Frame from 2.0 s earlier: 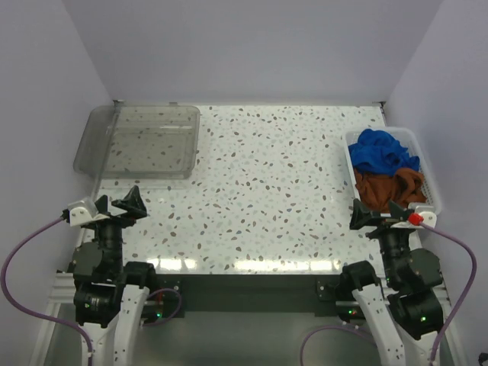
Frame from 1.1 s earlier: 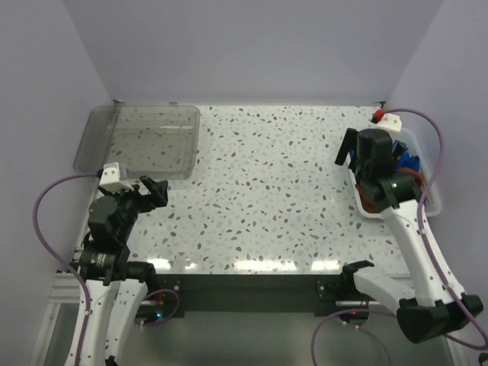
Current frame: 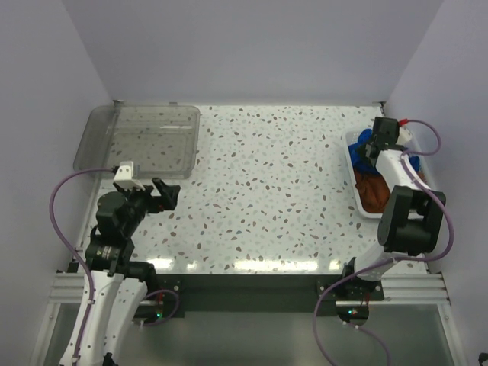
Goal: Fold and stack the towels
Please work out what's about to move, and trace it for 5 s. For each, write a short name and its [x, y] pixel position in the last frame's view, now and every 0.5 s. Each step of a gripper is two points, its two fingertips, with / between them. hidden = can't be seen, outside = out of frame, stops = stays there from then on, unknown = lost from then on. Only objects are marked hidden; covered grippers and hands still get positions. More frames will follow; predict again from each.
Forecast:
blue towel: [384, 150] [383, 145] [343, 126] [280, 166] [261, 201] [260, 204] [260, 204] [260, 204] [260, 204] [259, 204] [251, 207]
robot's left gripper: [154, 186]/[179, 186] [156, 187]/[181, 186] [157, 187]/[181, 187] [159, 188]/[183, 188] [166, 185]/[189, 185] [221, 187]/[243, 194] [247, 193]/[269, 201] [247, 192]/[268, 196] [247, 197]/[253, 198] [234, 198]/[234, 198] [191, 209]/[191, 209]
robot's right gripper: [360, 154]/[364, 158] [380, 112]/[380, 112] [335, 22]/[335, 22] [265, 146]/[265, 146] [244, 244]/[253, 232] [298, 169]/[310, 170] [296, 178]/[307, 180] [294, 192]/[314, 198] [291, 196]/[311, 202] [270, 200]/[287, 200] [258, 184]/[265, 184]

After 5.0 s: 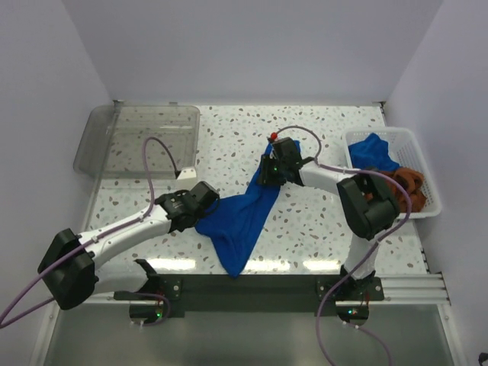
blue towel: [250, 207] [251, 195] [255, 186] [255, 184] [255, 184] [255, 184] [255, 180] [256, 138] [253, 128] [259, 156] [267, 181]
robot's left gripper: [190, 211]/[190, 211] [192, 222]/[192, 222] [189, 220]/[189, 220] [187, 221]/[187, 221] [187, 221]/[187, 221] [187, 221]/[187, 221] [188, 196]/[188, 196] [186, 101]/[186, 101] [166, 66]/[166, 66] [181, 36]/[181, 36] [232, 88]/[232, 88]
robot's right gripper: [257, 182]/[265, 183] [261, 153]/[272, 153] [260, 196]/[272, 192] [257, 216]/[265, 214] [253, 213]/[259, 211] [252, 214]/[254, 214] [263, 191]/[263, 191] [302, 108]/[302, 108] [358, 102]/[358, 102] [349, 52]/[349, 52] [328, 75]/[328, 75]

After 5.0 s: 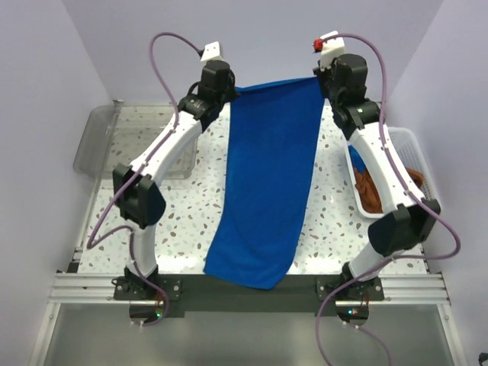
blue towel: [267, 183] [271, 141] [271, 153] [270, 161] [270, 163] [270, 163] [267, 168] [262, 169] stops
robot's left gripper: [232, 86]/[232, 86] [227, 71]/[227, 71] [229, 105]/[229, 105] [227, 111]/[237, 109] [242, 156]/[256, 157] [245, 204]/[246, 204] [236, 213]/[236, 213] [234, 214]/[234, 214] stops
robot's right gripper: [330, 74]/[330, 74] [320, 74]/[320, 74] [315, 104]/[315, 104] [307, 107]/[312, 107] [307, 162]/[317, 164] [307, 188]/[313, 190] [301, 191]/[304, 193] [291, 176]/[291, 176] [283, 187]/[294, 187] [278, 176]/[288, 182] [275, 178]/[283, 189]

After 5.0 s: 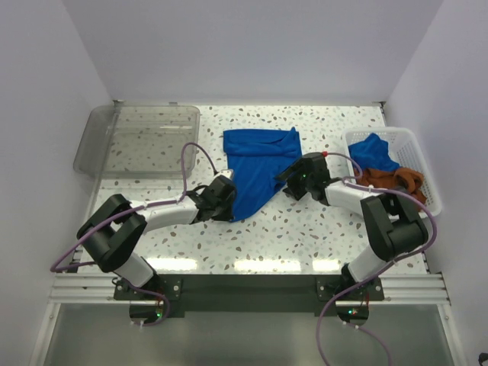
blue towel: [259, 168] [259, 168] [259, 168] [261, 170] [269, 187] [260, 207] stops
robot's left gripper: [231, 216]/[231, 216] [231, 216]/[231, 216] [231, 217]/[231, 217] [230, 217]/[230, 217] [231, 226]/[231, 226] [217, 250]/[221, 250] [206, 195]/[223, 193] [221, 164]/[234, 162] [226, 167]/[233, 165] [230, 166]/[230, 166] [226, 160]/[226, 160]
robot's right gripper: [274, 178]/[283, 189] [274, 179]/[279, 187] [277, 180]/[278, 182] [296, 188]/[296, 188] [313, 225]/[314, 225] [315, 230]/[325, 235] [297, 181]/[306, 183] [283, 156]/[293, 156] [281, 165]/[291, 165] [281, 163]/[291, 164] [282, 160]/[292, 161]

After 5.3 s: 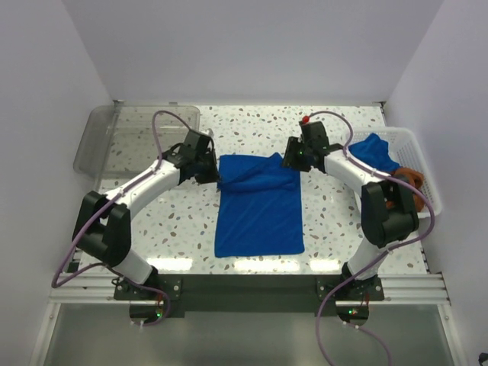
robot's left gripper: [220, 180]/[220, 180] [218, 198]/[218, 198] [218, 199]/[218, 199] [218, 199]/[218, 199] [218, 199]/[218, 199] [217, 199]/[217, 199] [215, 199]/[215, 199] [213, 206]/[213, 206] stops
robot's right gripper: [281, 165]/[290, 167] [265, 152]/[276, 154] [266, 156]/[274, 154] [263, 156]/[269, 154] [264, 158]/[270, 156] [270, 157]/[270, 157] [278, 176]/[278, 176] [285, 206]/[291, 206] [287, 207]/[297, 212] [286, 209]/[295, 216] [287, 211]/[292, 215]

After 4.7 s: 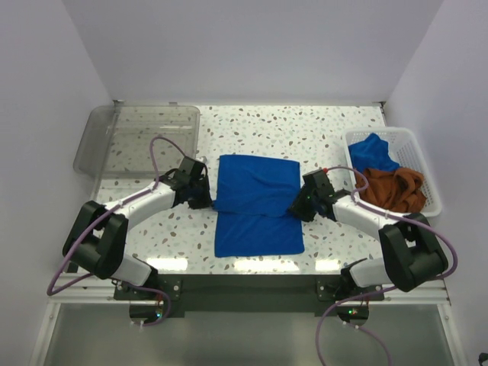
blue towel: [259, 207] [259, 207] [259, 207] [260, 206] [259, 197] [258, 180] [256, 164] [256, 167] [256, 178] [256, 188] [256, 193]
robot's left gripper: [213, 206]/[213, 206] [213, 206]/[213, 206] [213, 206]/[213, 206] [214, 200]/[214, 200] [226, 115]/[226, 115] [221, 92]/[221, 92] [214, 75]/[214, 75] [215, 113]/[215, 113] [218, 155]/[218, 155] [214, 167]/[214, 167] [210, 211]/[210, 211]
robot's right gripper: [287, 210]/[292, 215] [284, 209]/[292, 214] [283, 212]/[289, 216] [289, 207]/[289, 207] [308, 129]/[308, 129] [303, 84]/[303, 84] [296, 70]/[296, 70] [296, 108]/[296, 108] [303, 153]/[303, 153] [305, 167]/[305, 167] [301, 210]/[301, 210]

